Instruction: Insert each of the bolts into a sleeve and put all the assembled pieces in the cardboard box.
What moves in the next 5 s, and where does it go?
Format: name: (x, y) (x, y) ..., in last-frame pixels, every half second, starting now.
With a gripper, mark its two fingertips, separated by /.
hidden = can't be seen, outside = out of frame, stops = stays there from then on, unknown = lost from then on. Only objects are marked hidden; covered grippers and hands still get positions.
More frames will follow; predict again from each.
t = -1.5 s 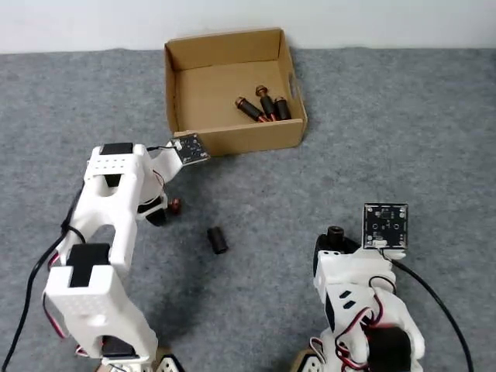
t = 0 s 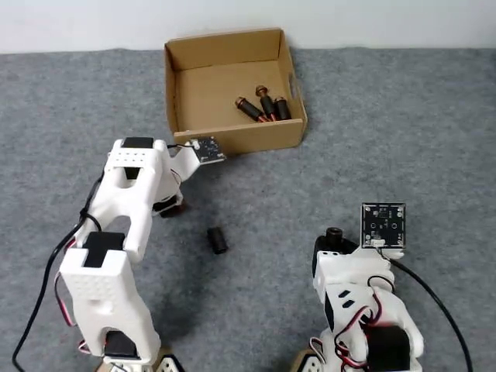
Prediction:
copper bolt: (167, 209) (184, 207) (192, 191) (220, 185) (237, 190) (241, 191) (243, 195) (255, 210) (263, 231) (271, 244) (281, 229)
black sleeve: (334, 239) (311, 243) (288, 245) (282, 245) (272, 243) (269, 239) (267, 237) (267, 236) (266, 238) (271, 242) (281, 228)
left gripper: (167, 216)/(168, 204) (193, 206)/(186, 197) (201, 183)/(190, 180) (226, 178)/(214, 177) (242, 178)/(228, 177) (244, 177)/(230, 177) (246, 182)/(233, 182) (258, 197)/(244, 196) (268, 222)/(250, 218) (269, 235)/(236, 222) (213, 211)/(186, 208)
right gripper: (322, 239)/(343, 241) (322, 239)/(343, 241) (302, 244)/(321, 245) (272, 248)/(290, 244) (262, 245)/(281, 240) (259, 242)/(277, 235) (257, 240)/(275, 232) (258, 239)/(275, 230) (257, 240)/(275, 231) (261, 240)/(281, 229) (271, 223)/(292, 214)

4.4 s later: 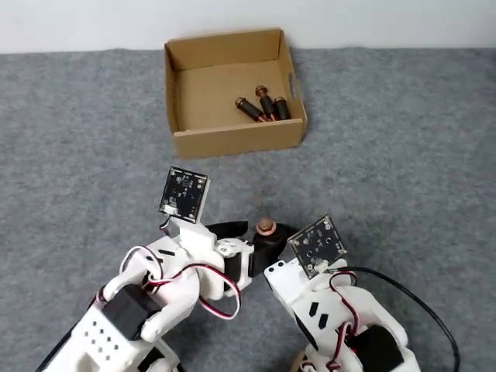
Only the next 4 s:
copper bolt: (269, 246) (279, 239) (290, 188) (284, 141) (268, 97) (250, 86) hidden (193, 129) (195, 127)
black sleeve: (269, 243) (279, 239) (290, 187) (284, 139) (268, 95) (250, 84) hidden (191, 128) (193, 126)
left gripper: (281, 242)/(246, 226) (223, 207)/(193, 205) (173, 226)/(158, 223) (154, 238)/(145, 235) (156, 245)/(147, 243) stops
right gripper: (260, 242)/(279, 230) (269, 233)/(290, 224) (278, 180)/(299, 176) (272, 133)/(292, 132) (256, 89)/(276, 89) (240, 79)/(258, 78) (226, 101)/(250, 95) (232, 108)/(254, 102) (268, 118)/(290, 113)

